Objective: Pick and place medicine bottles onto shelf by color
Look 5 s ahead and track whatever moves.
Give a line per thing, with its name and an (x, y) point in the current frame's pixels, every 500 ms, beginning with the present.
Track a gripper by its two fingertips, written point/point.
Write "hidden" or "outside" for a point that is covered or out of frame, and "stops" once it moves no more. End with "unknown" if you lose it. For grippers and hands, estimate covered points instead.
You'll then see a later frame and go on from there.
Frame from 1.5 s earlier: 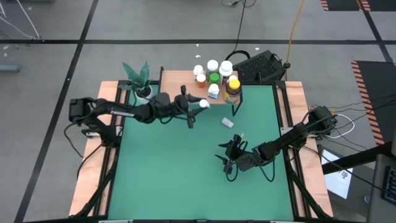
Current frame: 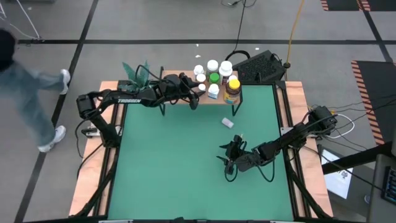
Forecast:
small pale pink medicine bottle: (228, 123) (228, 123) (228, 123) (228, 123) (228, 123) (226, 128) (224, 135) (223, 141) (221, 147) (219, 153) (217, 155)
robot's left gripper: (202, 84)/(205, 91) (200, 83)/(206, 96) (189, 88)/(195, 102) (188, 113)/(192, 128) (191, 124)/(194, 138) (194, 124)/(197, 138) (195, 127)/(198, 138) (206, 139)/(207, 150) (212, 144)/(212, 155) (214, 146)/(213, 158) (217, 146)/(216, 156)
robot's right gripper: (216, 156)/(219, 147) (218, 159)/(220, 150) (228, 141)/(233, 133) (229, 130)/(233, 123) (228, 128)/(232, 121) (228, 127)/(230, 122) (225, 134)/(227, 130) (222, 156)/(224, 152) (221, 161)/(222, 157) (220, 159)/(222, 156) (219, 157)/(220, 153)

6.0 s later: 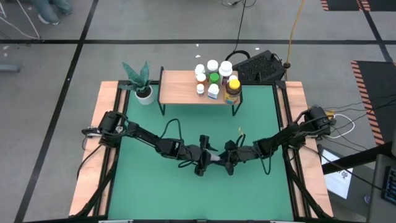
small pale pink medicine bottle: (215, 158) (214, 159) (214, 159) (213, 159) (213, 159) (213, 160) (214, 162) (215, 166) (213, 175) (212, 183) (210, 187)
robot's left gripper: (218, 151)/(216, 161) (218, 154)/(216, 162) (217, 158)/(216, 161) (216, 157)/(214, 165) (214, 154)/(211, 163) (214, 156)/(213, 161) (216, 155)/(215, 162) (218, 166)/(216, 172) (217, 180)/(212, 186) (216, 187)/(209, 192) (216, 187)/(209, 193)
robot's right gripper: (214, 162)/(215, 158) (214, 164)/(215, 160) (214, 164)/(215, 159) (214, 164)/(215, 159) (214, 164)/(215, 160) (214, 165)/(215, 160) (215, 169)/(215, 159) (220, 178)/(217, 168) (228, 194)/(224, 183) (217, 194)/(213, 183) (213, 193)/(210, 184)

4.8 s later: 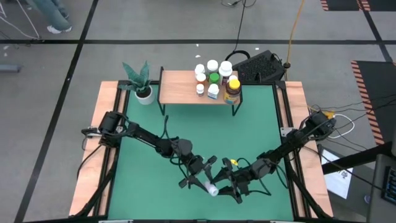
small pale pink medicine bottle: (211, 188) (209, 186) (207, 183) (210, 184) (217, 186) (222, 188) (222, 188) (222, 188) (220, 188) (217, 182) (216, 179)
robot's left gripper: (215, 187)/(209, 192) (215, 187)/(209, 193) (218, 184)/(209, 193) (220, 161)/(216, 174) (215, 153)/(213, 165) stops
robot's right gripper: (214, 194)/(210, 184) (212, 191)/(210, 186) (212, 190)/(210, 185) (212, 182)/(211, 177) (218, 175)/(217, 170) (224, 188)/(222, 181) (224, 191)/(220, 180) (224, 193)/(220, 182) (223, 189)/(222, 182) (222, 187)/(220, 181) (223, 175)/(221, 168)

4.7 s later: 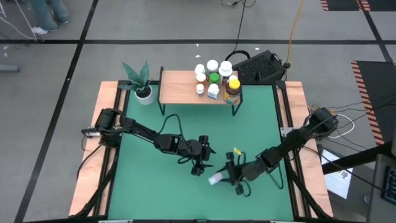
small pale pink medicine bottle: (215, 178) (217, 179) (218, 180) (215, 178) (214, 178) (214, 178) (213, 165) (201, 130) (195, 103) (190, 89) (185, 75)
robot's left gripper: (216, 154)/(213, 166) (218, 164)/(214, 175) (215, 178)/(210, 186) (218, 175)/(211, 187) (219, 177)/(214, 187) (219, 178)/(215, 186) (219, 164)/(217, 171) (205, 127)/(206, 134) (198, 93)/(201, 98) (192, 85)/(196, 90) (186, 70)/(190, 74)
robot's right gripper: (218, 180)/(216, 174) (226, 172)/(224, 165) (220, 184)/(216, 177) (218, 181)/(215, 174) (215, 180)/(212, 173) (216, 182)/(213, 175) (214, 175)/(212, 165) (218, 158)/(219, 150) stops

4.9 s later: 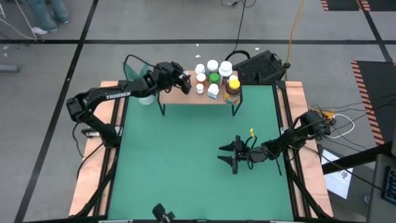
robot's left gripper: (186, 72)/(190, 76) (187, 70)/(191, 74) (187, 71)/(191, 74) (186, 68)/(193, 74) (176, 75)/(183, 84) (180, 121)/(181, 128) (163, 128)/(163, 131) (159, 130)/(159, 131) (157, 126)/(157, 127) (154, 125)/(154, 126) (151, 125)/(151, 125)
robot's right gripper: (217, 157)/(218, 149) (217, 156)/(218, 148) (217, 156)/(218, 148) (217, 156)/(218, 149) (218, 159)/(219, 151) (214, 171)/(213, 163) (223, 151)/(223, 150) (241, 144)/(241, 144) (242, 140)/(242, 140) (245, 141)/(245, 141) (248, 141)/(248, 141)

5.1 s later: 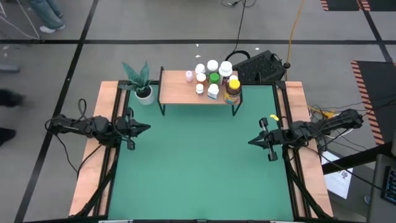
robot's left gripper: (151, 126)/(151, 126) (151, 127)/(151, 128) (154, 131)/(154, 131) (155, 132)/(155, 132) (155, 136)/(155, 137) stops

